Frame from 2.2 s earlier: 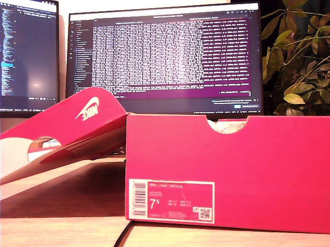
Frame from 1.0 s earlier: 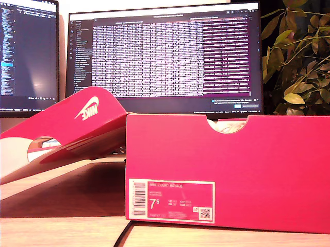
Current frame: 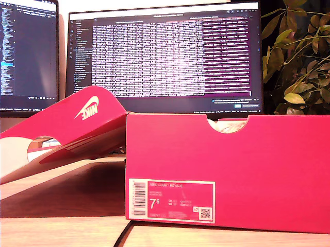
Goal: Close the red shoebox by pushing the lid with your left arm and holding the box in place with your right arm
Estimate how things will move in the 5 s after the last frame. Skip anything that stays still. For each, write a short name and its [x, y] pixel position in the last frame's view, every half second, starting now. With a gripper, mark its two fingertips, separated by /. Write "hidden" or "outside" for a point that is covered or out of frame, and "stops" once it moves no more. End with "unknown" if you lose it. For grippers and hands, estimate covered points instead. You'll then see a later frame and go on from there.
red Nike shoebox: [231, 172] [231, 172] [231, 172] [239, 171] [234, 171] [221, 172] [214, 172] stops
red shoebox lid: [59, 136] [59, 136] [59, 136] [62, 118] [61, 82] [85, 58] [131, 44] [150, 47] [170, 57] [198, 97] [219, 133]
right gripper: outside outside outside [289, 160]/[302, 168] [280, 159]/[293, 167] [273, 145]/[286, 153] [268, 126]/[281, 134] [272, 80]/[280, 85] [273, 49]/[277, 52] [263, 78]/[267, 80] [255, 107]/[261, 109]

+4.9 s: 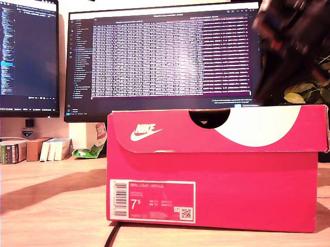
right gripper: [254, 101]/[259, 103] [254, 101]/[260, 104] [267, 66]/[273, 68] outside outside outside outside outside outside outside outside

